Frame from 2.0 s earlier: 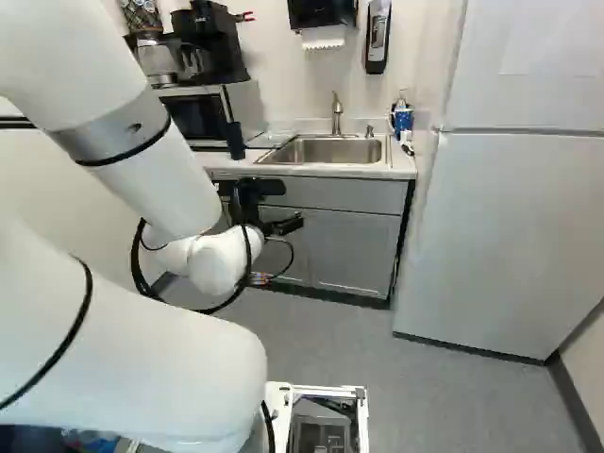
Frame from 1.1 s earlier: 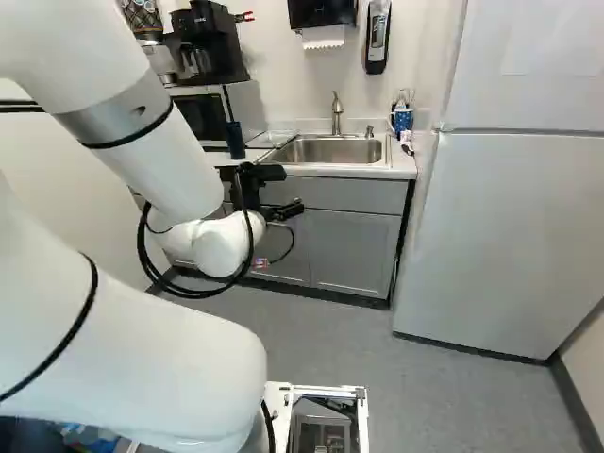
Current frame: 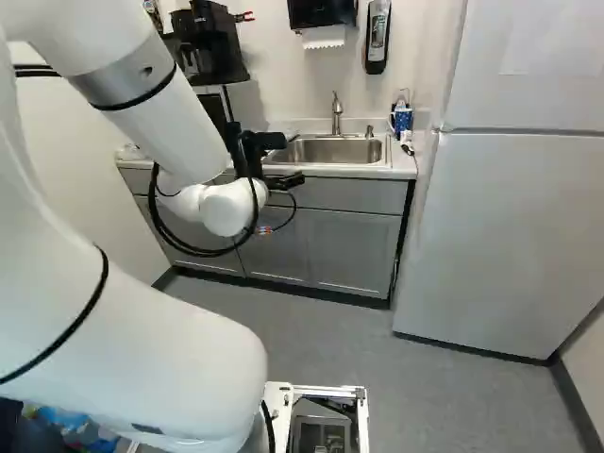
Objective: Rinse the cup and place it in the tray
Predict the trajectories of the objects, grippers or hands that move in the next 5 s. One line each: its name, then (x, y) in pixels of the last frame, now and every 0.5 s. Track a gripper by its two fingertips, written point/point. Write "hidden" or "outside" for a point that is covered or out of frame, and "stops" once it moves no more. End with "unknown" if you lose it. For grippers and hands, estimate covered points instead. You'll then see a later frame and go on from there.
black robot gripper: (302, 177)/(261, 174) (303, 167)/(261, 163) (303, 157)/(261, 154) (303, 149)/(261, 146) (304, 141)/(261, 138) (304, 133)/(261, 130) (304, 125)/(261, 122) (304, 115)/(261, 113) (303, 106)/(260, 104) (303, 99)/(260, 98) (303, 97)/(260, 95)

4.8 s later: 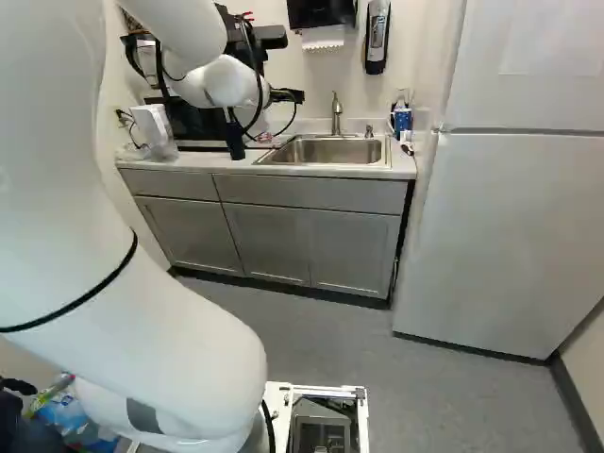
dark blue cup: (235, 141) (232, 142) (228, 144) (225, 146) (228, 148) (234, 150) (230, 153) (218, 156) (208, 160) stops
metal faucet handle: (336, 99) (335, 99) (336, 99) (337, 100) (347, 100) (360, 101) (363, 103) (358, 104) (353, 105) stops

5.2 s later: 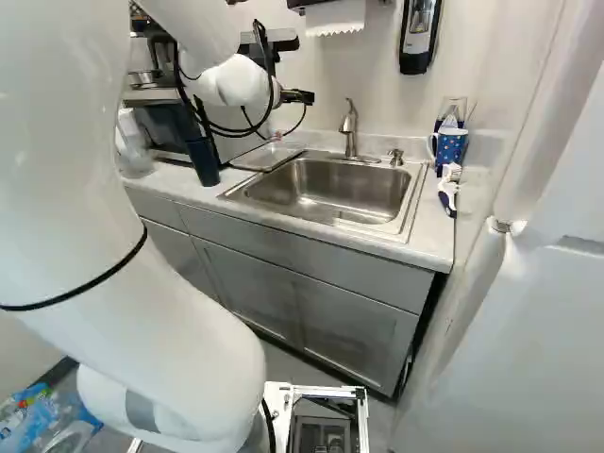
black robot gripper: (312, 98)/(271, 96) (323, 102)/(284, 99) (333, 105)/(295, 101) (343, 106)/(307, 102) (351, 104)/(316, 101) (355, 101)/(321, 98) (354, 98)/(320, 95) (352, 94)/(318, 92) (345, 93)/(310, 91) (333, 101)/(296, 98) (327, 118)/(288, 114)

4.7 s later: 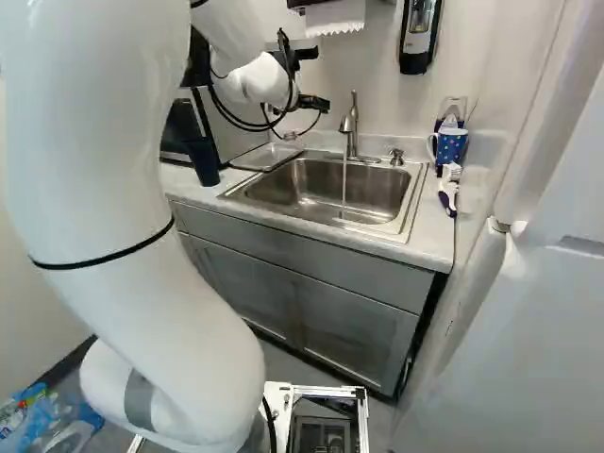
black robot gripper: (328, 106)/(291, 102) (325, 126)/(286, 121) (327, 142)/(286, 137) (336, 152)/(296, 146) (351, 156)/(311, 149) (353, 156)/(312, 149) (340, 155)/(300, 148) (324, 153)/(284, 147) (308, 153)/(268, 147) (291, 153)/(252, 147) (275, 153)/(237, 147)

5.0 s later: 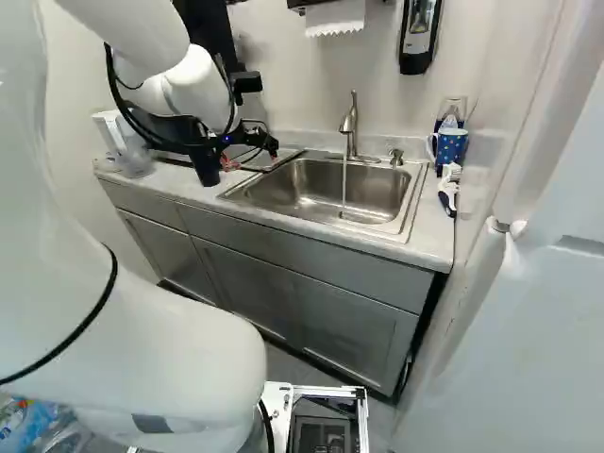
black robot gripper: (275, 153)/(237, 147) (259, 152)/(222, 147) (244, 151)/(208, 146) (231, 150)/(196, 145) (222, 149)/(187, 144) (221, 146)/(186, 141) (219, 138)/(184, 135) (216, 133)/(181, 130) (218, 136)/(183, 133) (219, 140)/(184, 137) (220, 145)/(186, 142)

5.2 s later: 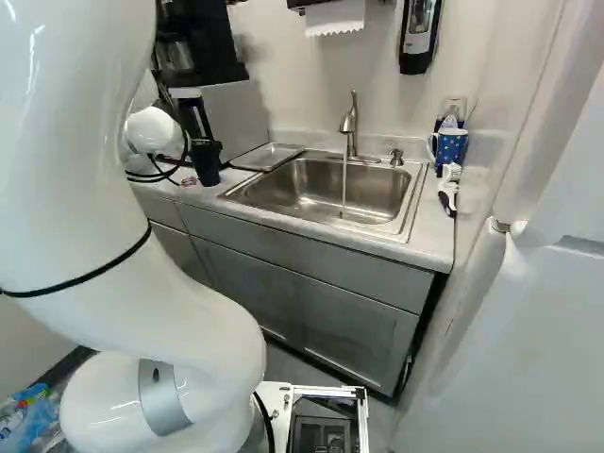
dark blue cup: (205, 161) (205, 161) (205, 161) (205, 161) (206, 160) (210, 154) (219, 147) (234, 140) (248, 134) (262, 133) (274, 132)
black robot gripper: (221, 147)/(186, 144) (225, 152)/(189, 149) (227, 155)/(192, 152) (226, 157)/(193, 154) (220, 157)/(196, 154) (225, 150)/(200, 148) (233, 144)/(208, 141) (247, 137)/(222, 134) (261, 132)/(236, 129) (276, 131)/(250, 128) (287, 130)/(261, 127)

